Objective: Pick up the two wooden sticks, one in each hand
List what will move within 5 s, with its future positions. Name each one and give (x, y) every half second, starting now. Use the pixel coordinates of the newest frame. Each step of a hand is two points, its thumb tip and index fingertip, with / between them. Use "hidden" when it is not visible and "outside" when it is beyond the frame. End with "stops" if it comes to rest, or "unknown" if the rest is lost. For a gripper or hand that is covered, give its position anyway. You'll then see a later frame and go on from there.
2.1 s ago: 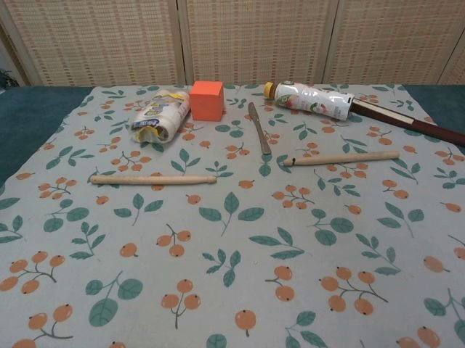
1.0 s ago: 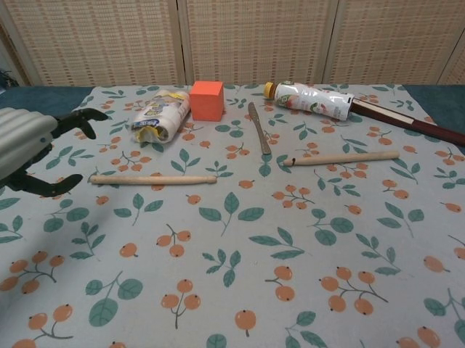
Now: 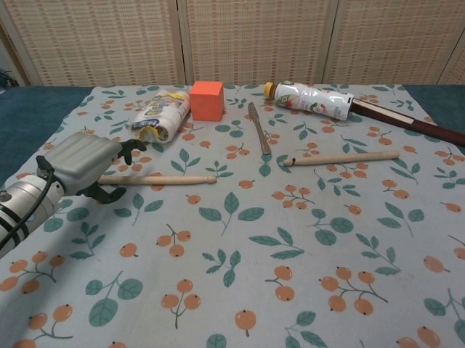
plain wooden drumstick: (153, 180) (149, 180) (140, 177) (121, 162) (74, 119) (23, 70) (18, 66) (13, 62) (10, 62) (6, 63) (5, 63)
left robot hand: (125, 189)/(145, 149) (130, 192)/(140, 169) (130, 192)/(132, 176) (111, 176)/(113, 161) (89, 158)/(92, 142) outside outside outside outside outside outside
right robot hand: outside outside outside outside outside outside (436, 150)/(420, 128) (395, 158)/(383, 141) (378, 164)/(368, 148) (375, 166)/(366, 152) (372, 165)/(364, 153)

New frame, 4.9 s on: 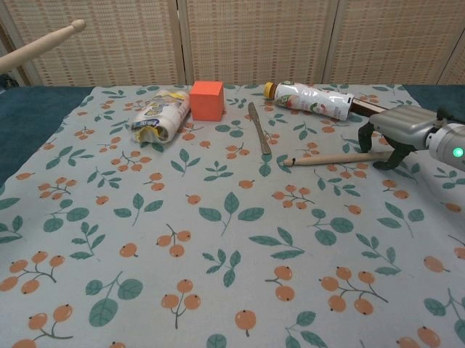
plain wooden drumstick: (5, 63) (4, 65) (3, 69) (7, 78) (40, 92) (120, 94) (143, 109) (103, 115) (39, 137) (45, 199) (53, 237)
wooden drumstick with black mark: (341, 158) (342, 161) (351, 157) (352, 140) (329, 109) (280, 79) (254, 77) (291, 83) (360, 115) (374, 155) (373, 163)
left robot hand: outside outside outside outside (27, 110)/(31, 90) (108, 112)/(108, 92) (133, 122)/(131, 105) (97, 125)/(95, 109) (22, 143)/(21, 130) (14, 172)/(33, 124) outside
right robot hand: (373, 165)/(365, 152) (365, 165)/(360, 155) (372, 162)/(369, 152) (373, 147)/(371, 137) (353, 123)/(353, 111) (317, 100)/(317, 86) (290, 98)/(290, 85) (322, 100)/(321, 87) (384, 127)/(383, 115) (401, 160)/(389, 144) (415, 155)/(391, 107)

